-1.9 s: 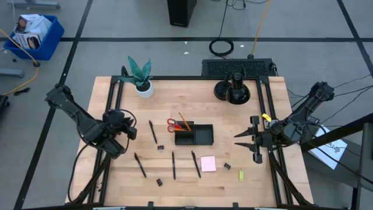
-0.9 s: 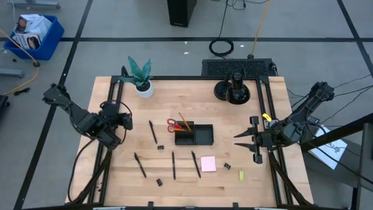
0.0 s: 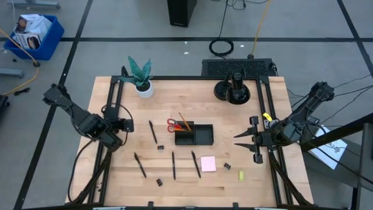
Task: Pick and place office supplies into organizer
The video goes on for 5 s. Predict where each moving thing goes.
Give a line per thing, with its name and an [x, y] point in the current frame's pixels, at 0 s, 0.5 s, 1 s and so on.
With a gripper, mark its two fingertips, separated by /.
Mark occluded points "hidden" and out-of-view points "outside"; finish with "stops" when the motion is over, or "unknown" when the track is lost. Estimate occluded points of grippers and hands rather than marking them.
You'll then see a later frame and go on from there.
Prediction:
robot's left gripper: [127, 122]/[130, 122] [136, 131]/[139, 131] [143, 138]/[146, 138] [144, 139]/[147, 139] [143, 137]/[146, 136] [147, 135]/[150, 135] [148, 132]/[151, 131] [147, 134]/[150, 134] [148, 129]/[151, 129] [149, 129]/[152, 128] [152, 130]/[154, 129]

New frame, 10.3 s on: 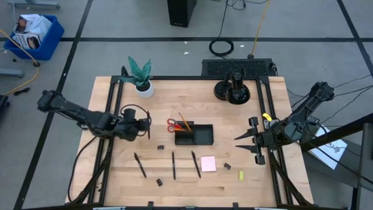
black pen: [149, 125] [154, 120] [157, 114] [158, 112] [164, 115] [175, 118] [186, 121] [190, 122] [192, 124] [194, 127] [195, 128]
robot's left gripper: [149, 123]/[150, 123] [156, 118]/[157, 119] [158, 112]/[159, 113] [160, 111]/[160, 112] [165, 115]/[165, 116] [177, 118]/[177, 120] [189, 123]/[190, 125] [191, 124]/[192, 126] [192, 125]/[193, 127] [194, 128]/[195, 131] [195, 128]/[195, 131]
robot's right gripper: [236, 146]/[235, 140] [236, 145]/[235, 139] [236, 145]/[235, 139] [236, 145]/[235, 139] [234, 143]/[233, 137] [227, 146]/[225, 140] [222, 152]/[219, 147] [210, 141]/[210, 135] [207, 138]/[206, 132] [206, 135]/[204, 127] [202, 137]/[199, 129]

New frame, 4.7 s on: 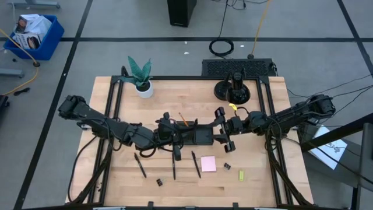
robot's right gripper: [206, 135]/[204, 127] [197, 138]/[194, 129] [195, 136]/[193, 128] [194, 135]/[191, 125] [193, 134]/[191, 124] [189, 134]/[187, 124] [189, 137]/[186, 127] [190, 139]/[187, 128] [190, 138]/[187, 126] [190, 138]/[187, 127] [191, 143]/[188, 131]

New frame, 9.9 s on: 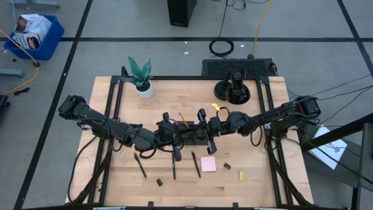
robot's left gripper: [193, 130]/[194, 132] [188, 127]/[189, 129] [187, 127]/[188, 129] [184, 125]/[186, 127] [183, 121]/[185, 123] stops
robot's right gripper: [185, 133]/[185, 132] [184, 133]/[184, 132] [186, 133]/[186, 132] [187, 130]/[187, 129] [188, 126]/[188, 125] stops

